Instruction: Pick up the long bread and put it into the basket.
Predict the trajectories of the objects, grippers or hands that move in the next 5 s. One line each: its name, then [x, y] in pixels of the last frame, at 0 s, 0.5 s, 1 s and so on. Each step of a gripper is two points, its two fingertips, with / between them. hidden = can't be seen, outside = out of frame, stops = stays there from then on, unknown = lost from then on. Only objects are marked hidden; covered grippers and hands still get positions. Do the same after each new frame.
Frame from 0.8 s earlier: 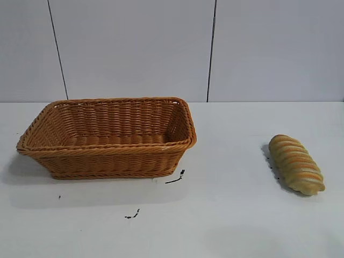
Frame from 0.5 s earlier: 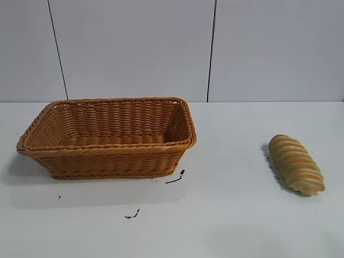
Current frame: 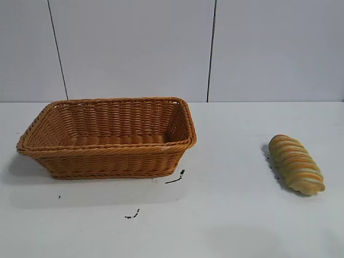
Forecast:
long striped bread: [296, 164] [296, 164] [296, 164] [296, 164] [296, 164] [301, 158] [309, 82] [244, 53] [153, 53] [112, 98] [101, 127]
black robot gripper: outside outside [322, 98]/[343, 95] [286, 131]/[340, 128] [271, 165]/[320, 161] [286, 163]/[311, 154] [295, 89]/[317, 78] [232, 62]/[252, 51] [147, 64]/[161, 52] [108, 113]/[118, 101] [98, 137]/[111, 127]

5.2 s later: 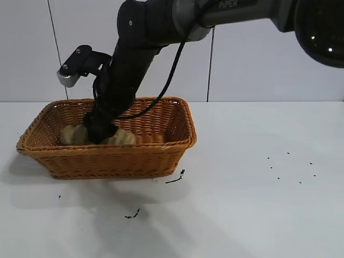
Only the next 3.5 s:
black robot gripper: [95, 143]/[110, 134] [116, 86]/[152, 67] [182, 70]/[224, 66] [261, 70]/[305, 70] [273, 76]/[319, 77] [310, 71]/[343, 73] outside outside

